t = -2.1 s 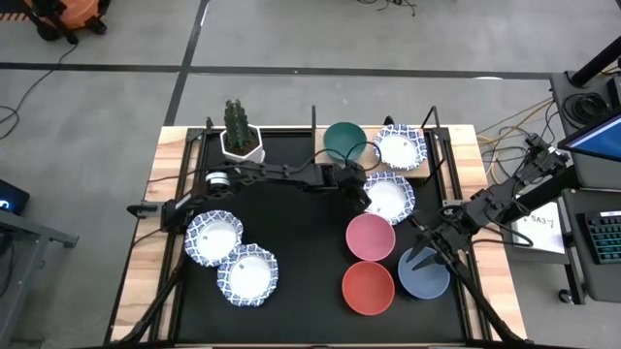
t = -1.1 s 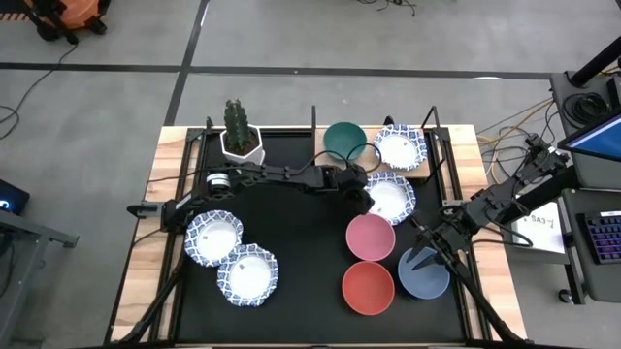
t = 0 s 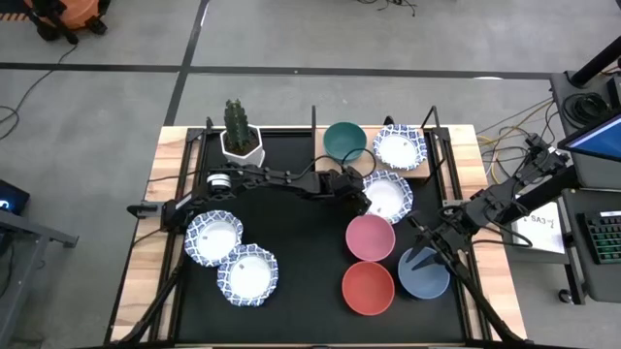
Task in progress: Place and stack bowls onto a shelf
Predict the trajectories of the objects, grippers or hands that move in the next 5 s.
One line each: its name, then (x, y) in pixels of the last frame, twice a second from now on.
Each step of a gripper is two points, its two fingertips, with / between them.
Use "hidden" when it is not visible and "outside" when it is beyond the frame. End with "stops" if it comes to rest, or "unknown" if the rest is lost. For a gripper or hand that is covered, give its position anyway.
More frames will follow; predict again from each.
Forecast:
blue patterned white plate: (385, 196) (385, 197) (388, 198) (393, 191) (396, 161) (395, 132) (396, 136) (389, 137) (394, 143) stops
left gripper: (369, 203)/(361, 210) (370, 203)/(363, 209) (372, 200)/(367, 206) (378, 191)/(372, 197) (381, 161)/(375, 167) (380, 134)/(375, 140) (382, 137)/(377, 142) (383, 133)/(376, 146) (372, 140)/(361, 156) (351, 154)/(342, 172) (323, 177)/(319, 195)
right gripper: (407, 261)/(412, 269) (407, 261)/(412, 269) (407, 261)/(412, 269) (409, 264)/(416, 273) (420, 275)/(427, 282) (430, 283)/(437, 289) (429, 283)/(437, 289) (428, 281)/(436, 288) (403, 237)/(404, 246) (387, 205)/(385, 213) (379, 178)/(376, 190)

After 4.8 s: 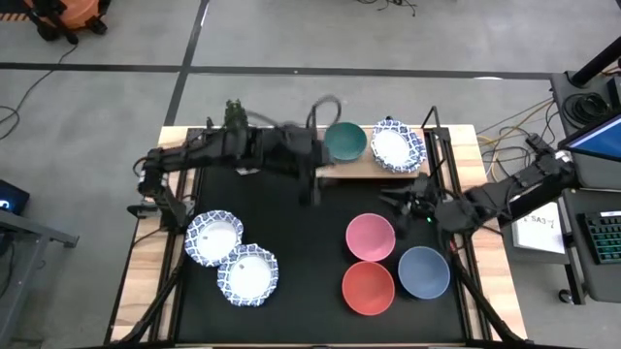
left gripper: (334, 164)/(328, 183) (307, 197)/(306, 212) (287, 200)/(290, 214) (285, 202)/(288, 215) (284, 203)/(287, 216) (284, 204)/(287, 218) (280, 214)/(280, 228) (270, 227)/(267, 241) (259, 234)/(255, 246) (247, 240)/(243, 251) (246, 240)/(241, 251)
right gripper: (381, 190)/(378, 198) (375, 161)/(374, 178) (373, 142)/(373, 158) (373, 142)/(373, 158) (374, 142)/(374, 158) (374, 142)/(374, 158) (372, 154)/(372, 167) (369, 176)/(369, 185) (369, 188)/(369, 197) (368, 200)/(369, 209) (368, 205)/(369, 213)

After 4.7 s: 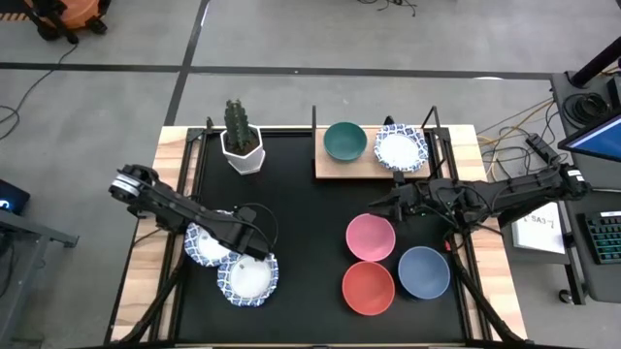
blue patterned white plate: (213, 238) (224, 229) (234, 221) (242, 214) stops
left gripper: (243, 242)/(239, 253) (248, 238)/(243, 249) (253, 234)/(248, 245) (258, 229)/(252, 240) (263, 224)/(259, 235) (269, 222)/(266, 233) (268, 221)/(265, 233) (265, 224)/(261, 235) (262, 227)/(256, 236) (257, 229)/(251, 238) (256, 229)/(250, 237)

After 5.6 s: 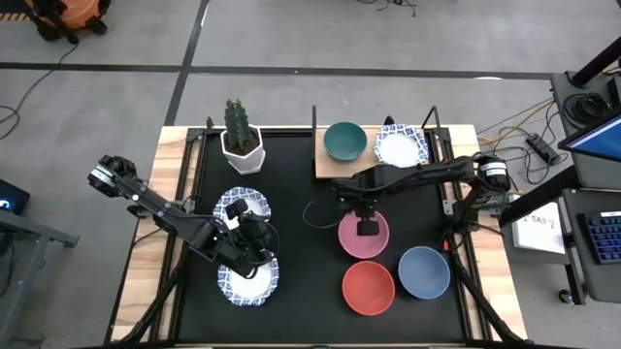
pink bowl: (364, 234) (353, 209) (348, 154) (355, 130) (352, 132) (347, 133) (344, 139) stops
right gripper: (365, 212)/(367, 220) (359, 186)/(360, 194) (362, 134)/(359, 141) (369, 114)/(365, 120) (366, 116)/(362, 122) (361, 117)/(357, 123) (358, 121)/(354, 127) (360, 121)/(353, 127) (362, 120)/(351, 126) (365, 125)/(356, 132) (367, 173)/(368, 179)

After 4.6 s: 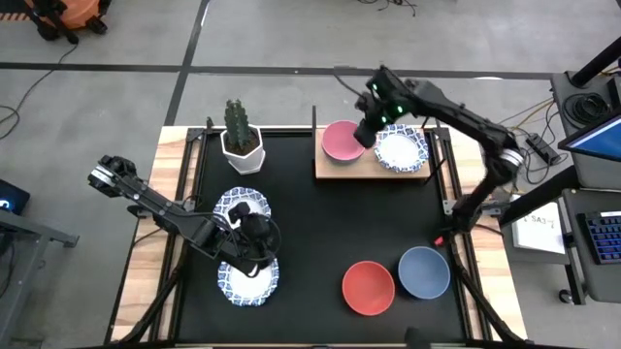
blue patterned white plate: (242, 214) (242, 214) (242, 214) (243, 214) (244, 215) (274, 215) (339, 195) (358, 175) (377, 155) (396, 136) (396, 142)
left gripper: (253, 230)/(248, 237) (249, 231)/(245, 238) (246, 231)/(242, 237) (245, 229)/(241, 235) (246, 230)/(243, 236) (269, 226)/(266, 232) (323, 208)/(321, 214) (344, 189)/(343, 195) (365, 170)/(365, 175) (386, 150)/(387, 155) (387, 151)/(389, 159)
right gripper: (366, 127)/(357, 134) (367, 184)/(371, 191) (368, 210)/(378, 216) (369, 212)/(378, 217) (369, 212)/(378, 217) (375, 214)/(383, 219) (392, 219)/(400, 224) (396, 226)/(404, 230) (400, 232)/(408, 236) (405, 238)/(411, 242) (405, 238)/(411, 242)

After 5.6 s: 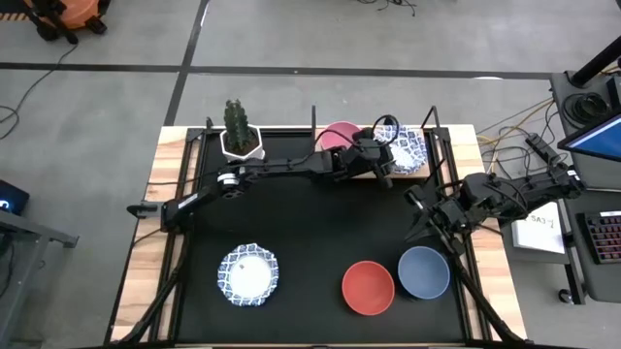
left gripper: (387, 152)/(392, 164) (376, 156)/(379, 172) (342, 176)/(345, 191) (307, 196)/(310, 210) (286, 207)/(289, 221) (286, 207)/(289, 221) (284, 210)/(287, 223) (272, 228)/(273, 240) (266, 239)/(266, 252) (270, 241)/(270, 252) (274, 242)/(273, 253)
right gripper: (405, 238)/(411, 242) (388, 205)/(392, 214) (382, 189)/(385, 199) (375, 172)/(378, 183) (372, 162)/(374, 173) (374, 162)/(375, 173) (374, 167)/(374, 179) (369, 192)/(375, 204) (362, 215)/(370, 225) (354, 230)/(362, 238) (347, 241)/(355, 248)

